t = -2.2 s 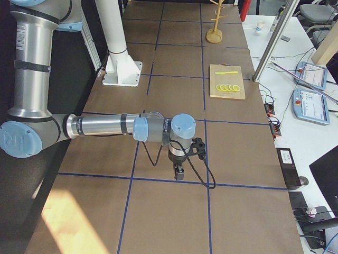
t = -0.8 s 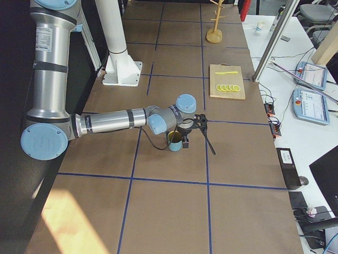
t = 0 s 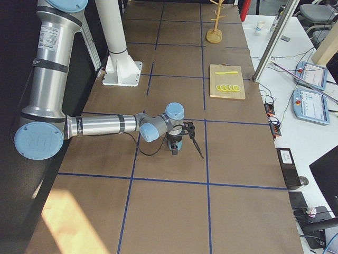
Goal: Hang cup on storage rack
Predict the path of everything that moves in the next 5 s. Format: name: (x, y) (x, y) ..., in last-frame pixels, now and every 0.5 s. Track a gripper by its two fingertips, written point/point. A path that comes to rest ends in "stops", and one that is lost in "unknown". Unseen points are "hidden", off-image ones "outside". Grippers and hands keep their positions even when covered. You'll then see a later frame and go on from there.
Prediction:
blue cup with yellow interior: (174, 141) (173, 140) (172, 140) (176, 131) (183, 113) (184, 92) (184, 73) (183, 72) stops
robot's right gripper: (172, 139)/(174, 153) (171, 142)/(173, 153) (172, 147)/(172, 147) (176, 138)/(176, 139) (185, 116)/(185, 116) (185, 91)/(184, 92) (181, 75)/(181, 76) (178, 72)/(178, 72) (179, 69)/(176, 73) (186, 58)/(180, 67) (198, 75)/(196, 85)

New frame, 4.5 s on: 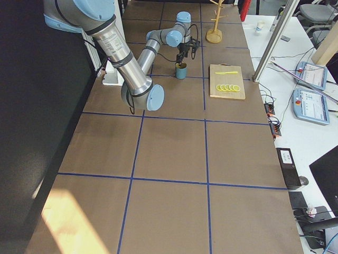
robot's left gripper: outside outside outside outside (195, 0)/(192, 4) (195, 17)/(189, 19) (191, 37)/(183, 39) (187, 51)/(177, 53) (181, 60)/(170, 63) (179, 65)/(170, 69) (179, 68)/(169, 72)
robot's right gripper: (186, 58)/(180, 67) (198, 75)/(196, 85) (199, 110)/(202, 122) (187, 139)/(193, 155) (174, 154)/(178, 171) stops

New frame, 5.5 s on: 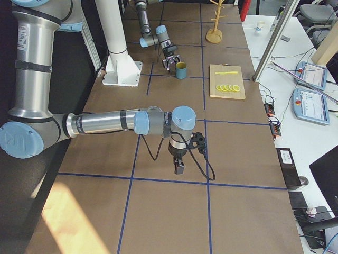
blue cup with yellow interior: (181, 70) (179, 71) (182, 67) (192, 56) (205, 43) (214, 32) (219, 23) (225, 13) (227, 7) (225, 7) (224, 7)
robot's left gripper: (179, 70)/(170, 73) (177, 73)/(174, 74) (177, 70)/(175, 71) (186, 61)/(185, 62) (197, 50)/(198, 49) (213, 29)/(214, 26) (221, 14)/(223, 11) (224, 9)/(225, 6) (224, 6)/(225, 3) (221, 6)/(222, 3) (221, 5)/(222, 3)

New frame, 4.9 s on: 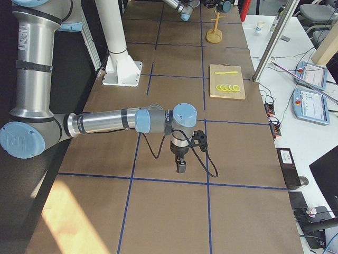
robot's left gripper: (221, 5)/(222, 3) (219, 7)/(221, 4) (218, 8)/(220, 6) (215, 12)/(220, 2) (212, 10)/outside (203, 6)/outside (199, 7)/outside (203, 2)/outside outside outside outside

